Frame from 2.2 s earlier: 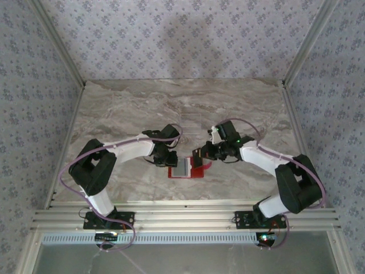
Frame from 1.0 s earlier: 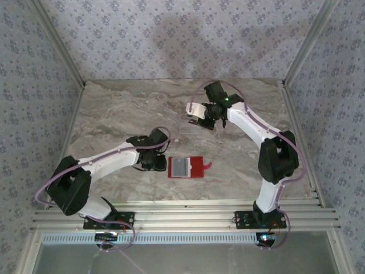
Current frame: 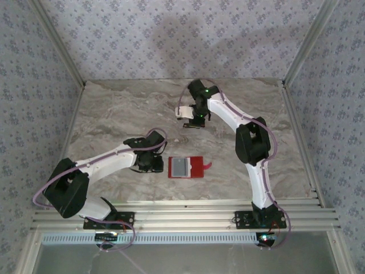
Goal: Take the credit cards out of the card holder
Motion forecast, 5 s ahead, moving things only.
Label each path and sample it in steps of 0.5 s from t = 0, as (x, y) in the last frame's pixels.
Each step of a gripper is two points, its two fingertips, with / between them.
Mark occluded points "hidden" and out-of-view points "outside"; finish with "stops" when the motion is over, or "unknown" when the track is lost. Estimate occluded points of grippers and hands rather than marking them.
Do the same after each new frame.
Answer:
robot's left gripper: (155, 170)/(160, 169) (154, 170)/(159, 169) (154, 170)/(159, 169) (154, 170)/(159, 169) (154, 170)/(159, 169) (159, 169)/(163, 169) (168, 166)/(170, 166) (171, 164)/(171, 164) (169, 167)/(170, 167) stops
robot's right gripper: (191, 124)/(191, 124) (192, 128)/(192, 128) (192, 129)/(191, 125) (191, 120)/(191, 116) (190, 123)/(190, 119) (189, 114)/(190, 109) (192, 120)/(195, 118) (190, 143)/(191, 143) (180, 156)/(180, 156) (174, 165)/(176, 165) (174, 166)/(177, 167)

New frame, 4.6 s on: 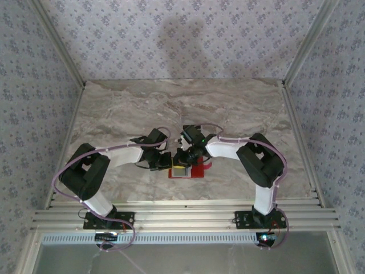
robot's right gripper: (174, 166)/(175, 166) (174, 166)/(178, 167) (182, 166)/(188, 167) (191, 167)/(199, 167) (189, 165)/(190, 165) (197, 164)/(202, 164) (198, 159)/(203, 160) (189, 159)/(193, 160) (184, 163)/(189, 163) stops

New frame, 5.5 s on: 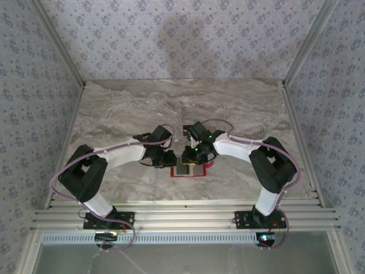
black credit card: (182, 166) (183, 166) (184, 166) (185, 166) (186, 166) (186, 166) (188, 165) (191, 164) (191, 164) (192, 162) (195, 153)
robot's right gripper: (184, 162)/(188, 163) (184, 162)/(188, 163) (182, 162)/(186, 163) (187, 163)/(191, 164) (188, 162)/(193, 162) (189, 165)/(192, 166) (190, 165)/(191, 165) (195, 163)/(195, 163) (194, 161)/(196, 161) (194, 162)/(194, 162) (198, 153)/(198, 153)

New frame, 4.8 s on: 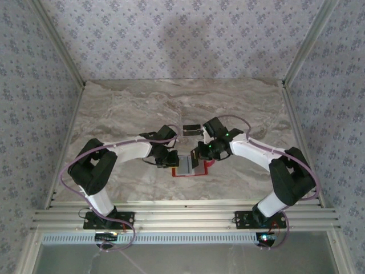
black credit card: (194, 158) (197, 144) (196, 136) (193, 130) (192, 125) (192, 127) stops
robot's left gripper: (175, 166)/(177, 166) (174, 164)/(177, 164) (171, 164)/(174, 164) (165, 168)/(169, 167) (163, 169)/(166, 168) (161, 167)/(165, 167) (161, 167)/(165, 167) (161, 167)/(165, 167) (162, 168)/(166, 168) (169, 166)/(171, 166) (173, 166)/(174, 166)
robot's right gripper: (197, 157)/(197, 157) (200, 144)/(200, 144) (201, 135)/(201, 135) (197, 125)/(197, 125) (193, 123)/(193, 123) (194, 127)/(194, 127) (195, 130)/(195, 130) (195, 130)/(195, 127) (197, 121)/(197, 117) (196, 126)/(198, 121) (195, 136)/(197, 135)

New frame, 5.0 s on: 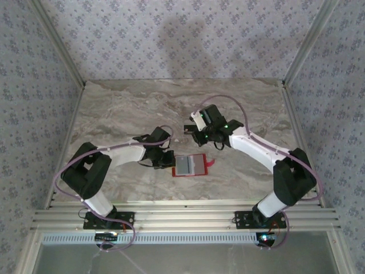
robot's right gripper: (195, 136)/(197, 135) (189, 148)/(190, 148) (180, 165)/(181, 165) (178, 167)/(180, 167) (180, 166)/(186, 167) (187, 167)/(196, 167) (194, 167)/(203, 166) (202, 162)/(211, 161) (194, 162)/(198, 162) (195, 170)/(199, 171) (193, 170)/(197, 171)

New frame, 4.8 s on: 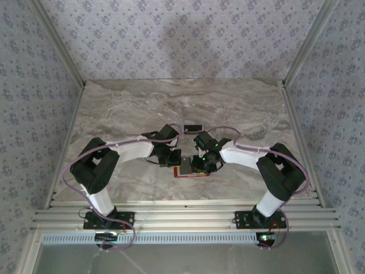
robot's right gripper: (194, 171)/(198, 172) (191, 166)/(195, 167) (186, 162)/(190, 163) (188, 163)/(191, 163) (190, 160)/(194, 161) (190, 159)/(194, 160) (190, 161)/(194, 162) (190, 164)/(194, 165) (190, 163)/(192, 164) (192, 164)/(193, 164) (199, 162)/(199, 163)

